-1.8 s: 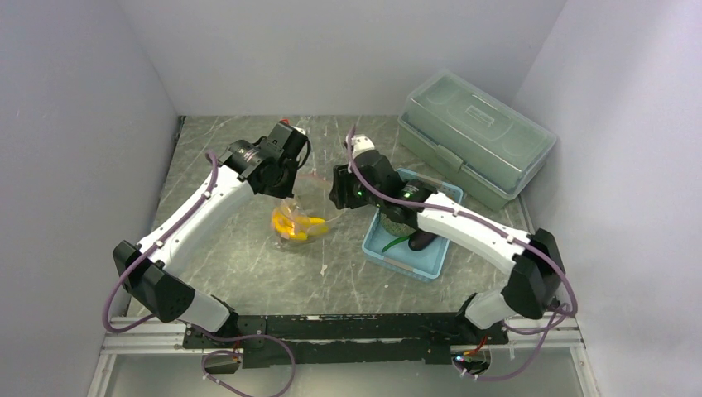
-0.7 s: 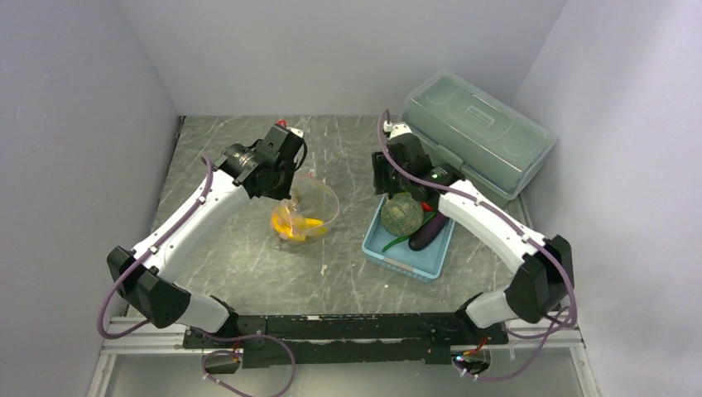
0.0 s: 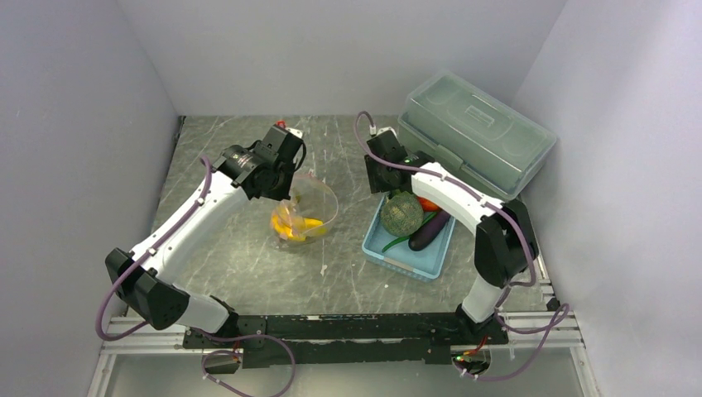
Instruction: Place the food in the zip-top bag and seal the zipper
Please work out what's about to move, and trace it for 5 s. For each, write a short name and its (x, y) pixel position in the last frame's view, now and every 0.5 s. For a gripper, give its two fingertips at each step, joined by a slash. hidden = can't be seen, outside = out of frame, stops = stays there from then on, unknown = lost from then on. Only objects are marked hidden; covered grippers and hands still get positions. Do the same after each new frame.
green netted melon with stem: (401, 215) (402, 214) (403, 213) (405, 210) (408, 206) (401, 202) (379, 196) (356, 189) (334, 189) (319, 191) (312, 195)
robot's right gripper: (376, 187)/(390, 184) (375, 187)/(387, 184) (375, 187)/(384, 185) (381, 187)/(382, 187) (392, 174)/(393, 174) (389, 164)/(389, 164) (374, 145)/(375, 145) (354, 143)/(354, 143) (334, 143)/(335, 143) (317, 146)/(317, 146) (311, 152)/(311, 152)

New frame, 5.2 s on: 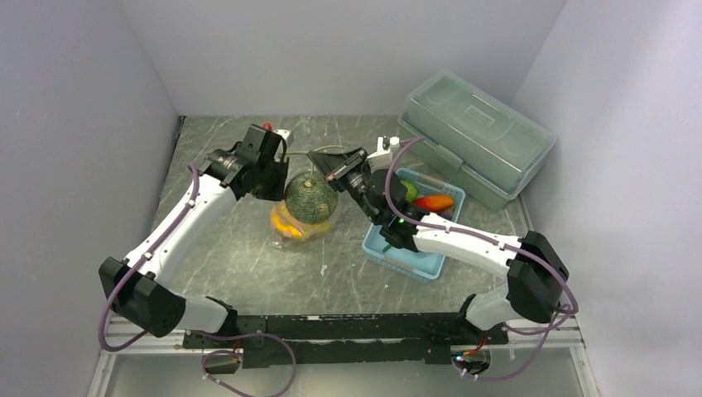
yellow banana bunch: (294, 225) (292, 223) (289, 222) (287, 220) (281, 214) (280, 213) (280, 212) (281, 212) (290, 213) (301, 225) (301, 232)
green netted melon with stem: (310, 197) (313, 202) (311, 203) (313, 200) (307, 212) (306, 211) (304, 211) (304, 209) (307, 198) (304, 194) (309, 202)
robot's left gripper: (282, 197)/(282, 197) (283, 197)/(283, 197) (284, 196)/(284, 196) (285, 194)/(285, 194) (285, 193)/(285, 193) (284, 191)/(284, 191) (283, 190)/(283, 190) (283, 191)/(283, 191) (281, 180)/(281, 180) (263, 155)/(263, 155) (276, 178)/(276, 178)
robot's right gripper: (311, 153)/(312, 153) (309, 152)/(313, 155) (303, 151)/(312, 155) (303, 147)/(319, 148) (316, 165)/(336, 161) (331, 176)/(344, 174) (324, 202)/(334, 198) (325, 204)/(326, 204) (329, 180)/(329, 180) (329, 163)/(329, 163) (334, 183)/(334, 182)

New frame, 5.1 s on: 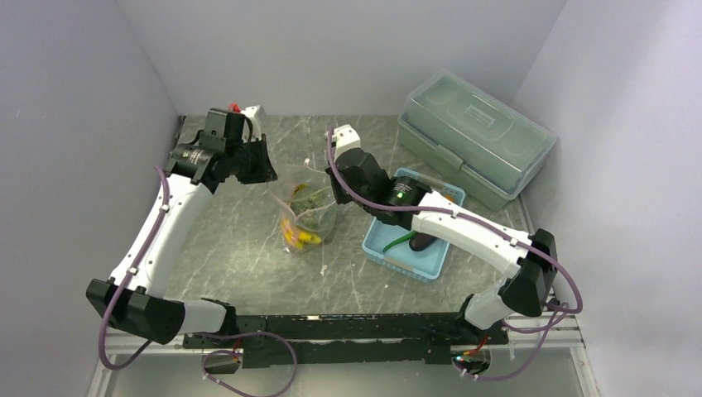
clear zip-top bag: (304, 207) (300, 199) (289, 200) (277, 204) stops
yellow banana bunch: (299, 234) (296, 228) (278, 226) (256, 225) stops
green netted melon with stem: (310, 205) (307, 200) (293, 202) (276, 204) stops
robot's left gripper: (276, 176)/(276, 176) (268, 159)/(268, 159) (266, 158)/(266, 158) (270, 170)/(270, 170) (274, 178)/(274, 178) stops
robot's right gripper: (334, 181)/(335, 181) (333, 164)/(333, 164) (321, 183)/(321, 183) (321, 188)/(321, 188) (327, 193)/(338, 190) (352, 173)/(377, 168) (390, 180)/(420, 177) (402, 191)/(431, 189) (397, 197)/(423, 196) (395, 188)/(419, 187) (398, 192)/(416, 191)

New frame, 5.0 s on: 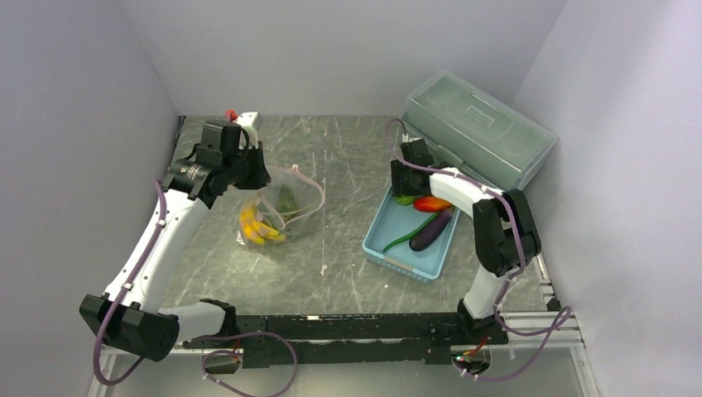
bright green round fruit: (406, 193) (409, 183) (381, 178) (348, 177) (315, 180) (288, 186) (285, 196) (288, 200) stops
robot's right gripper: (398, 192)/(416, 191) (400, 183)/(419, 182) (386, 170)/(406, 167) (345, 182)/(361, 172) (303, 185)/(318, 173) (284, 192)/(299, 180) (282, 197)/(298, 186) (281, 197)/(306, 181) (300, 189)/(327, 173) (338, 181)/(368, 168) (378, 185)/(409, 183)

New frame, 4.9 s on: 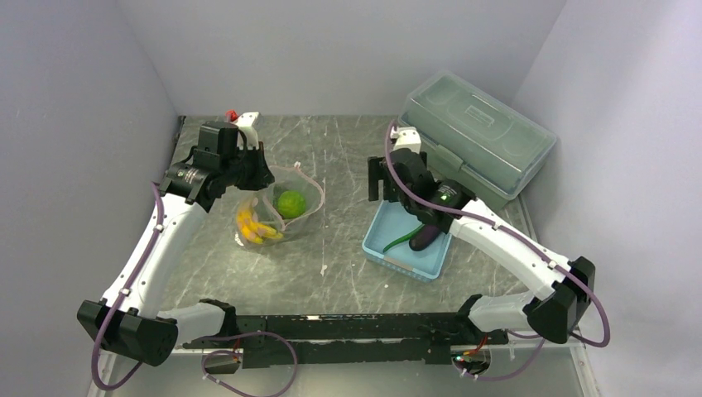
purple eggplant: (430, 230) (430, 230) (430, 230) (430, 230) (428, 228) (423, 223) (411, 213) (400, 202) (372, 194) (347, 202) (330, 213)
robot's right gripper: (372, 184)/(404, 180) (394, 204)/(427, 208) (410, 210)/(436, 221) (420, 220)/(438, 229) (419, 224)/(436, 233) (422, 225)/(436, 232) (426, 215)/(439, 223) (404, 203)/(419, 207) (368, 199)/(383, 195) (347, 212)/(358, 203) (331, 217)/(342, 207)

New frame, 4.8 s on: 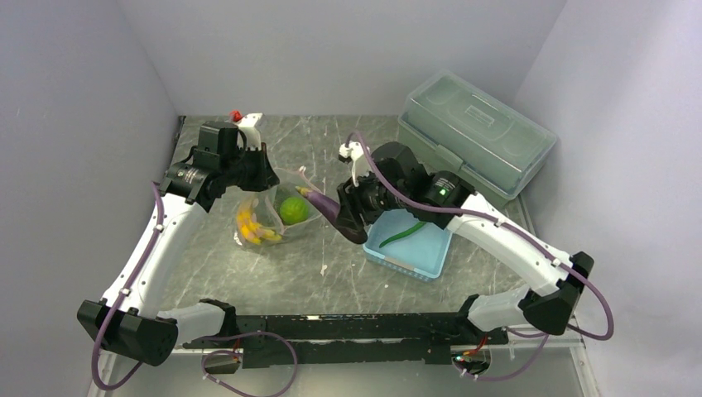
purple eggplant: (335, 215) (321, 208) (307, 201) (304, 200) (300, 199) (296, 199) (295, 198) (295, 197) (293, 195) (286, 189) (280, 185)
robot's right gripper: (337, 222)/(347, 211) (320, 213)/(332, 205) (306, 203)/(320, 197) (300, 191)/(314, 188) (296, 188)/(315, 186) (303, 180)/(324, 178) (300, 202)/(312, 198) (309, 215)/(319, 212) (310, 216)/(318, 213) (296, 198)/(302, 196) (291, 189)/(296, 188)

